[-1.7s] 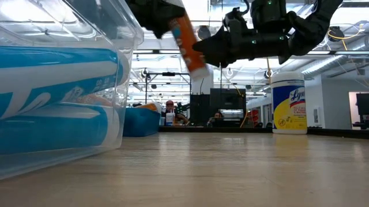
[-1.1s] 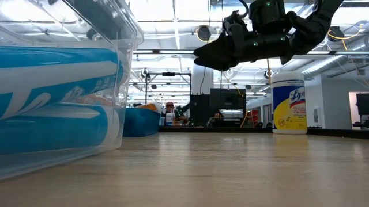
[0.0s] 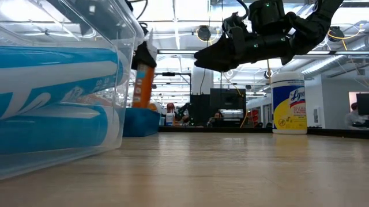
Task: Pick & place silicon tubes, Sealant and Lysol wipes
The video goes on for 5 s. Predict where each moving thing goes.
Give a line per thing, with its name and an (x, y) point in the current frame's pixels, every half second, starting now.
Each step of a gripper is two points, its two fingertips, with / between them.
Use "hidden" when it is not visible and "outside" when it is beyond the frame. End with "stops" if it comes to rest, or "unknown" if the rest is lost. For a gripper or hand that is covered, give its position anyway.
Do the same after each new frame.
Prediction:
orange sealant tube with white nozzle: (144, 81) (144, 85) (142, 89) (135, 93) (141, 99) (150, 106) (153, 109) stops
blue tray: (127, 121) (122, 121) (123, 121) (134, 122) (138, 122) stops
orange sealant tube: (136, 112) hidden hidden (144, 111) stops
robot's left gripper: (151, 71)/(156, 66) (146, 76)/(153, 74) (153, 77)/(158, 71) (141, 88)/(147, 83) (142, 85)/(151, 76) (135, 38)/(137, 31) (107, 33)/(103, 26) (89, 38)/(83, 30) (90, 47)/(85, 40) (99, 52)/(95, 44) (99, 61)/(96, 54)
robot's right gripper: (195, 56)/(195, 63) (196, 60)/(196, 66) (196, 61)/(197, 68) (196, 61)/(197, 68) (196, 61)/(197, 68) (202, 48)/(202, 57) (253, 36)/(252, 43) (273, 40)/(271, 51) (277, 49)/(274, 59) (280, 65)/(276, 72) (286, 58)/(276, 67)

